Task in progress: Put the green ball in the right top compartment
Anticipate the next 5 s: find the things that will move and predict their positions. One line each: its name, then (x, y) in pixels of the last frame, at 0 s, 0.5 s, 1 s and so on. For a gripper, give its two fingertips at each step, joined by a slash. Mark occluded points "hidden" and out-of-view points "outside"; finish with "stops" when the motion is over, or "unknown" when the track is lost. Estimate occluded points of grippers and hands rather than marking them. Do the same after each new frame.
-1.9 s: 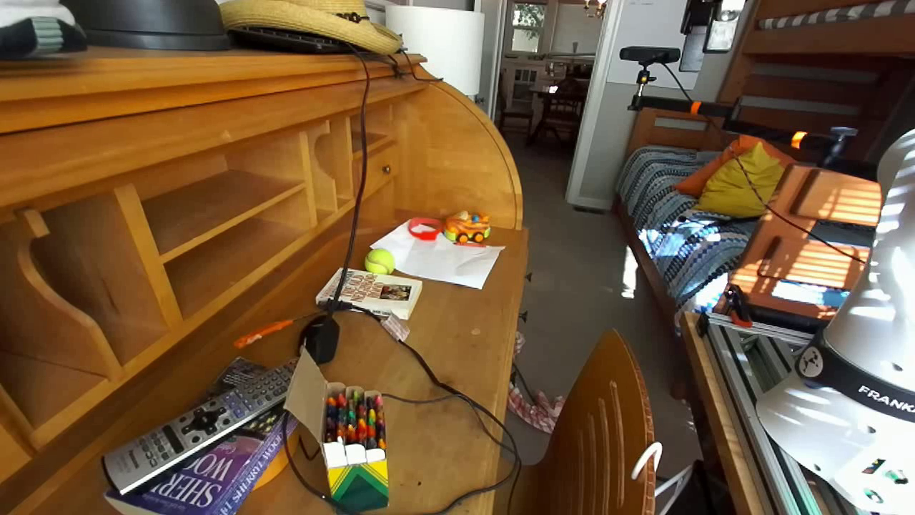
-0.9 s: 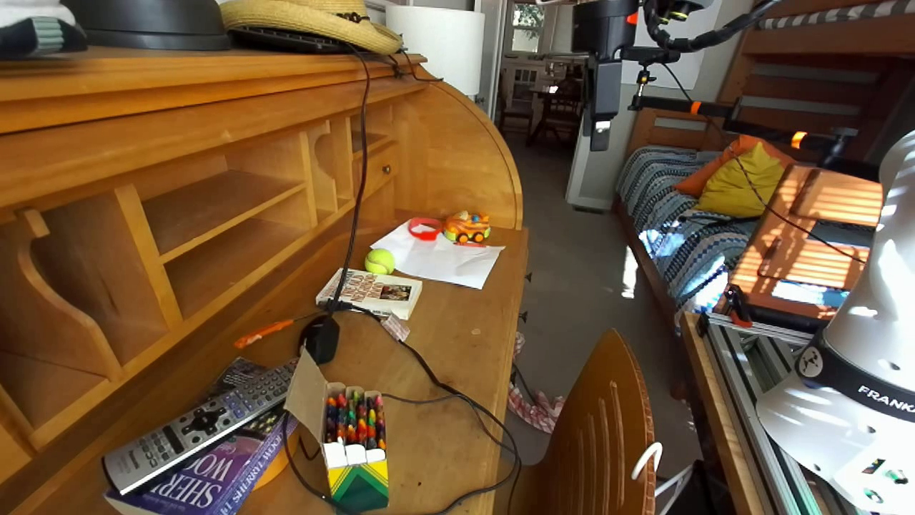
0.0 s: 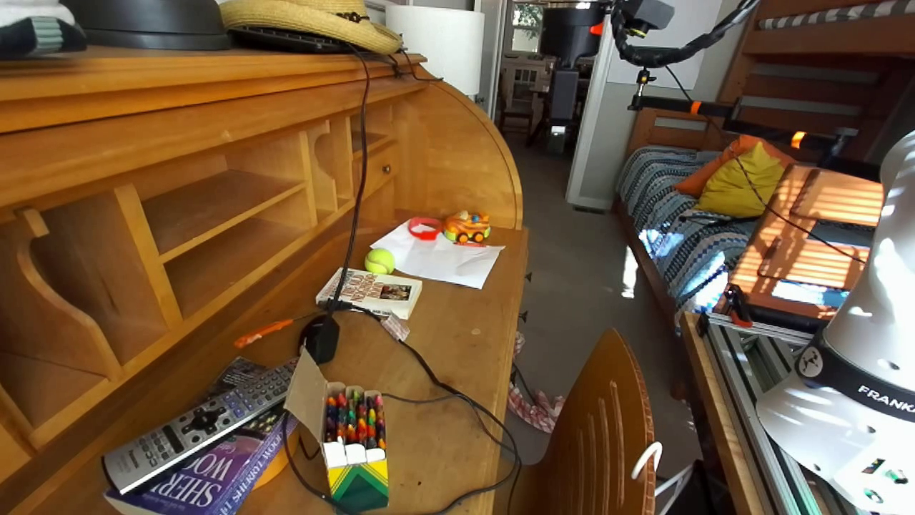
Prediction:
gripper: (553, 134)/(553, 152) (493, 148)/(481, 169) (476, 168)/(460, 187) (451, 181)/(441, 204) (443, 211)/(434, 234) (438, 226)/(427, 249) (429, 242)/(415, 267) (431, 232)/(414, 257) (433, 242)/(416, 267) (413, 235)/(398, 259) (405, 238)/(390, 259)

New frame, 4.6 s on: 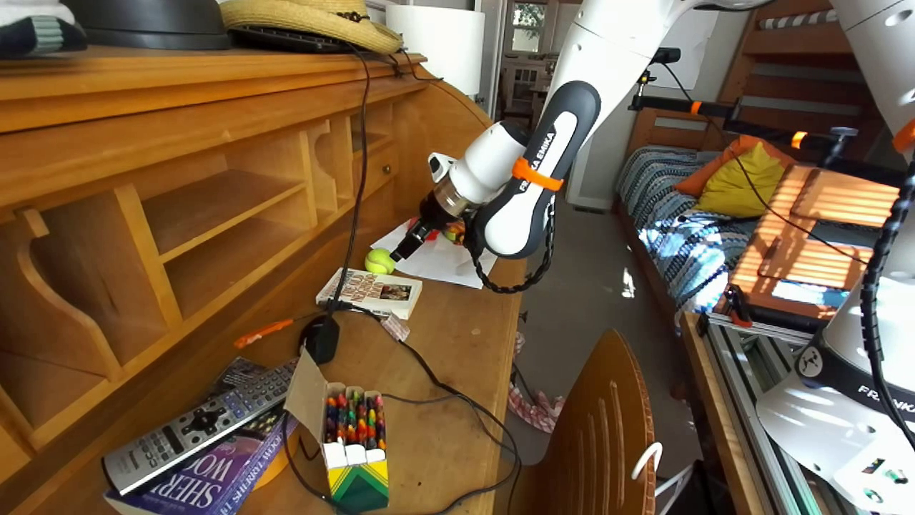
green tennis ball: (379, 262) (379, 262) (379, 262) (378, 262) (379, 261) (384, 264) (407, 268) (421, 264) (425, 257) (422, 259) (407, 281)
orange-handled screwdriver: (274, 329) (274, 329) (274, 329) (274, 329) (274, 329) (265, 328) (256, 325) stops
gripper: (410, 234)/(395, 258) (404, 239)/(388, 260) (401, 245)/(384, 264) (392, 246)/(375, 265) (383, 254)/(371, 268) (383, 256)/(372, 269) (406, 266)/(394, 279) (432, 248)/(418, 261) (431, 246)/(417, 260) (426, 251)/(412, 265) (402, 275)/(397, 295)

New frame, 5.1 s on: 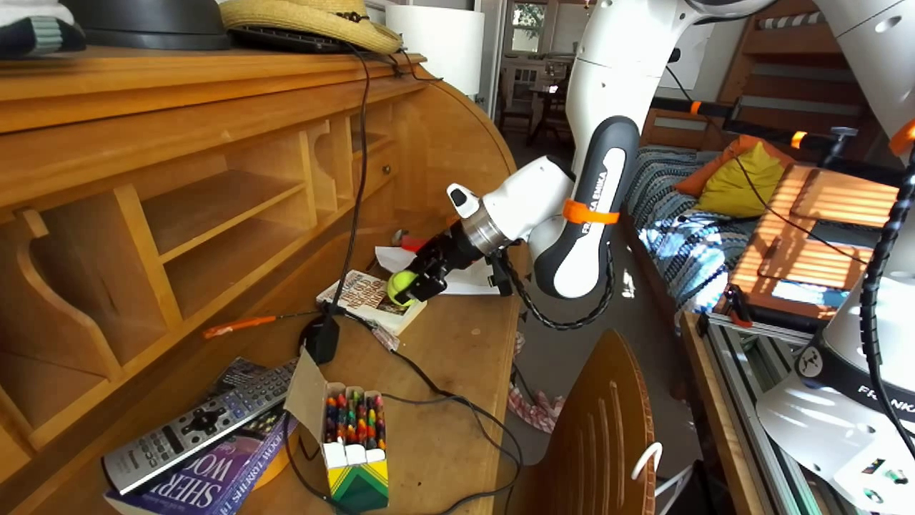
green tennis ball: (403, 288) (406, 286) (407, 290) (420, 268) (436, 241) (445, 220) (452, 194) (452, 174) (448, 143) (444, 112) (433, 100)
gripper: (402, 279)/(399, 300) (409, 284)/(406, 307) (413, 294)/(410, 312) (424, 271)/(418, 287) (436, 249)/(429, 263) (445, 225)/(436, 240) (454, 192)/(445, 208) (453, 165)/(441, 179) (452, 132)/(440, 141) (438, 103)/(429, 114) (427, 100)/(418, 108)

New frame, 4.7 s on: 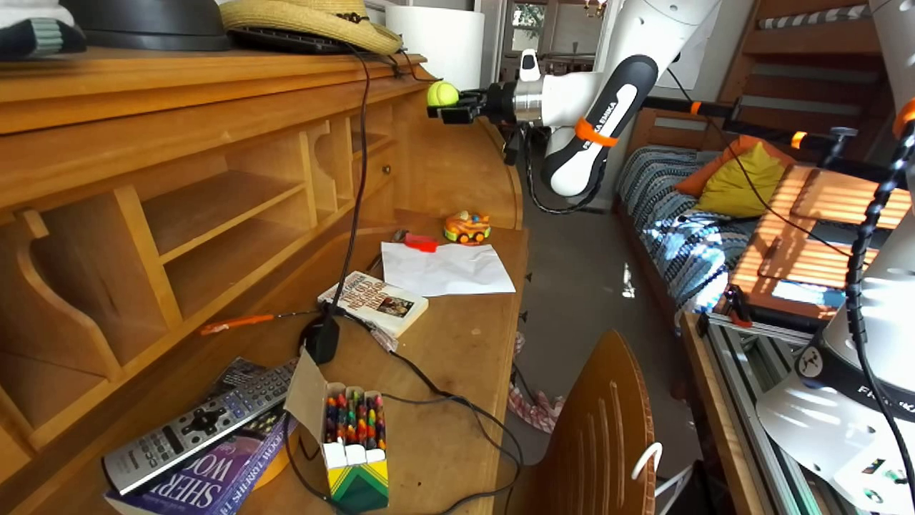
green tennis ball: (442, 97) (426, 103) (411, 109) (396, 115) (389, 118) (383, 121) (376, 123) (370, 125) (367, 126) stops
gripper: (436, 103)/(426, 112) (421, 103)/(412, 110) (403, 113)/(394, 119) (390, 126)/(381, 131) (386, 130)/(376, 135) (374, 125)/(363, 131) (372, 131)/(360, 136) (366, 134)/(354, 140) (362, 135)/(350, 140) (359, 134)/(347, 140) (354, 134)/(342, 140)

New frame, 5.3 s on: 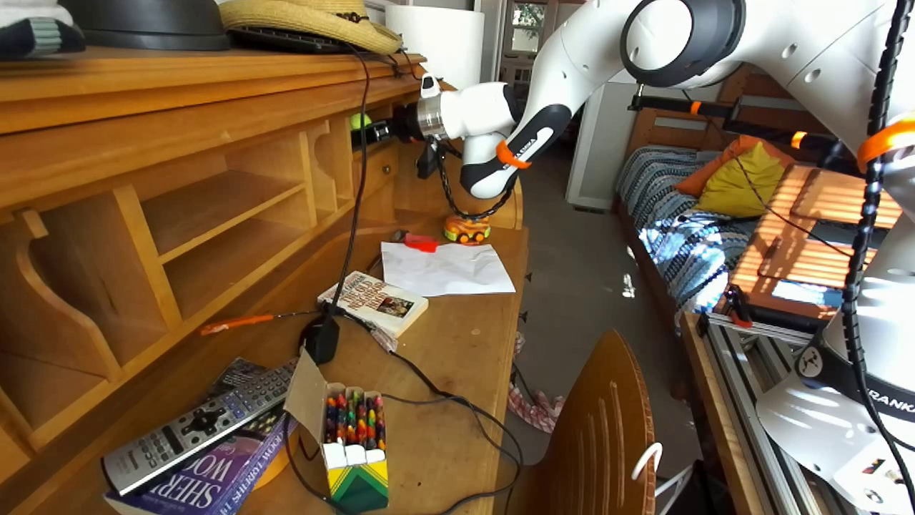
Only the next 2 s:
gripper: (354, 134)/(342, 140) (357, 125)/(338, 135) (357, 120)/(339, 130) (376, 124)/(364, 139) (401, 132)/(396, 155)

